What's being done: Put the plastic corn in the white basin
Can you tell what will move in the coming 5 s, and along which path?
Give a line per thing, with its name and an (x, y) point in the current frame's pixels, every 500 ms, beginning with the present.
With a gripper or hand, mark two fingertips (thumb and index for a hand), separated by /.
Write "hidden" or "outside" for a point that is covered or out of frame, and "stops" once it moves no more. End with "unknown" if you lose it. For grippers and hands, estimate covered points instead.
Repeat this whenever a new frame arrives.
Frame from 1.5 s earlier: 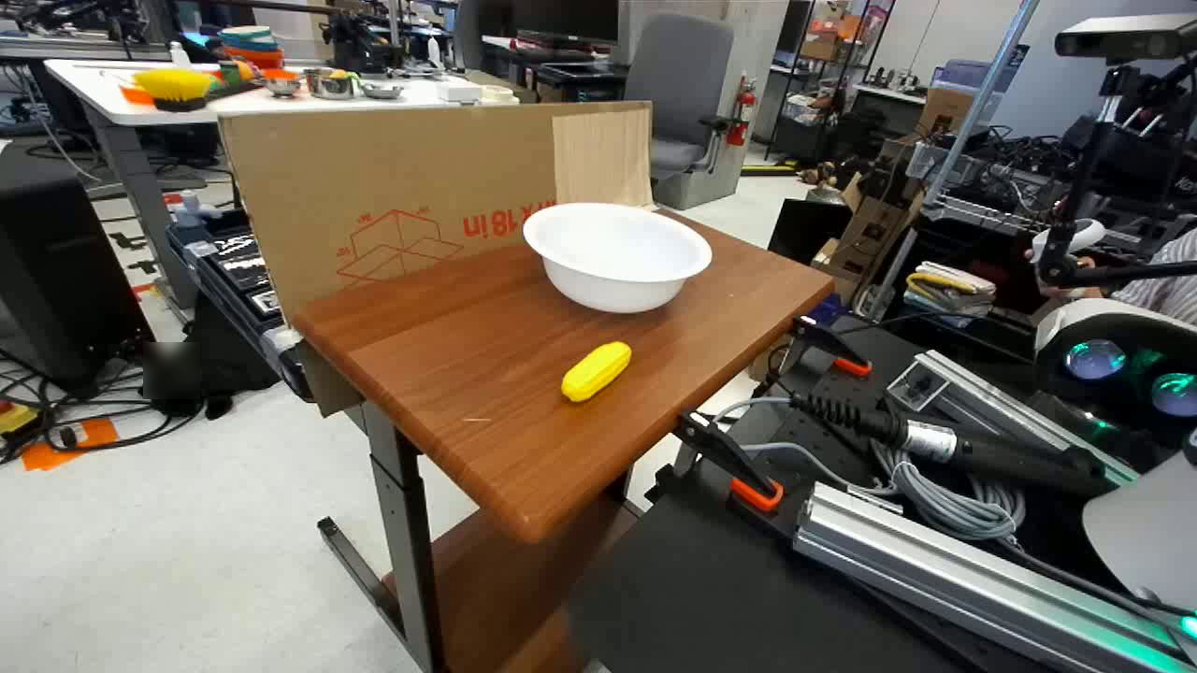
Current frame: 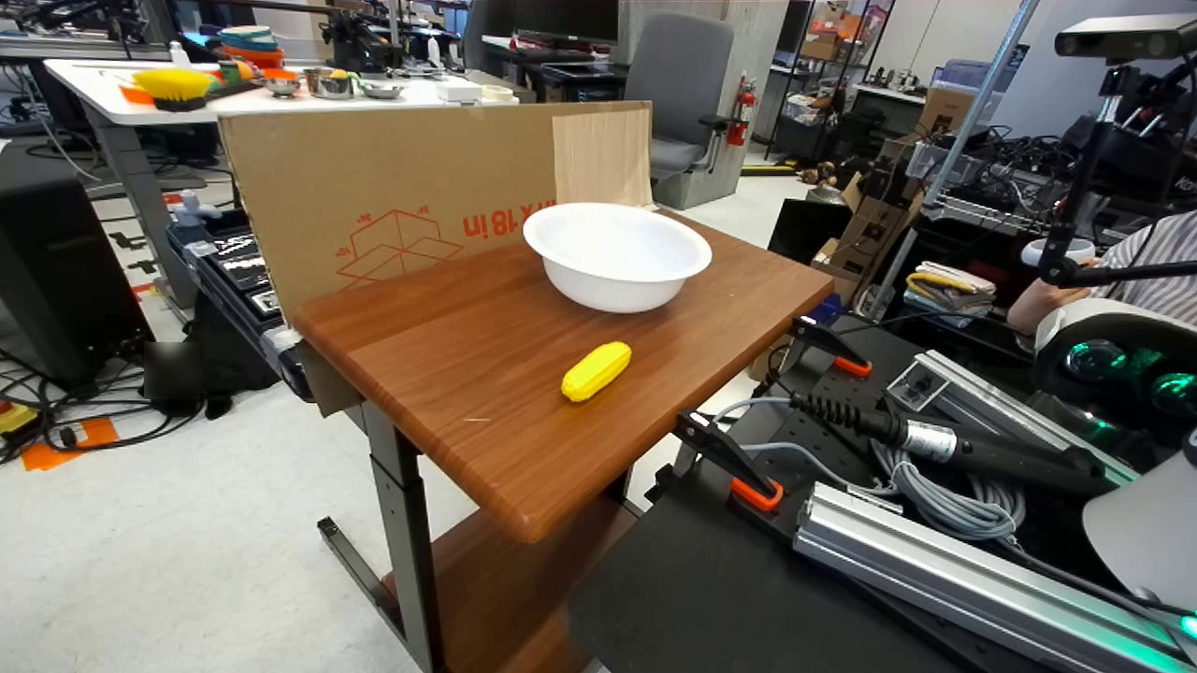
operator's hand: (1059, 262)/(1040, 267) (1023, 251)/(1007, 254) (1023, 265)/(1015, 282) (1005, 264)/(994, 284) (978, 294)/(959, 316) (967, 337)/(951, 353) (991, 369)/(976, 382) (1005, 349)/(987, 368) (1004, 320)/(984, 346) (1003, 345)/(985, 365) (1002, 370)/(986, 383)
gripper: outside outside outside outside outside outside (610, 120)/(697, 108) (597, 217)/(670, 219) (601, 247)/(677, 251) (561, 271)/(631, 302) (618, 355)/(690, 387)

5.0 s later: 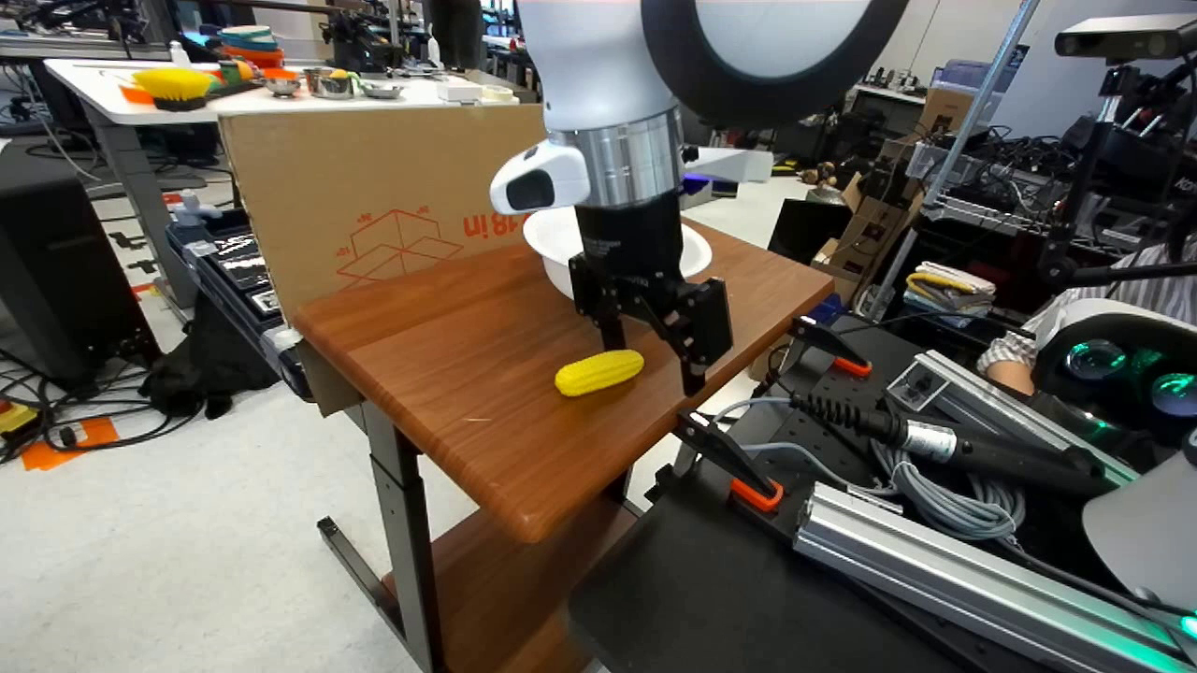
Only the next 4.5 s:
yellow plastic corn: (598, 372) (600, 372) (600, 372) (600, 373) (597, 375) (675, 325) (700, 154) (655, 167) (597, 227) (632, 272)
operator's hand: (1002, 370)/(986, 383) (991, 370)/(976, 383) (989, 371)/(974, 384) (1004, 359)/(989, 373) (1036, 319)/(1022, 337) (1022, 238)/(1002, 262) (910, 291)/(891, 304) (923, 349)/(909, 363) (931, 359)/(916, 374) (945, 286)/(924, 295)
gripper: (618, 355)/(690, 387) (622, 367)/(695, 399) (584, 361)/(653, 397) (572, 365)/(614, 393) (579, 377)/(599, 391) (662, 342)/(689, 354) (688, 160)/(704, 163) (652, 176)/(657, 173) (590, 249)/(590, 246) (572, 221)/(568, 208)

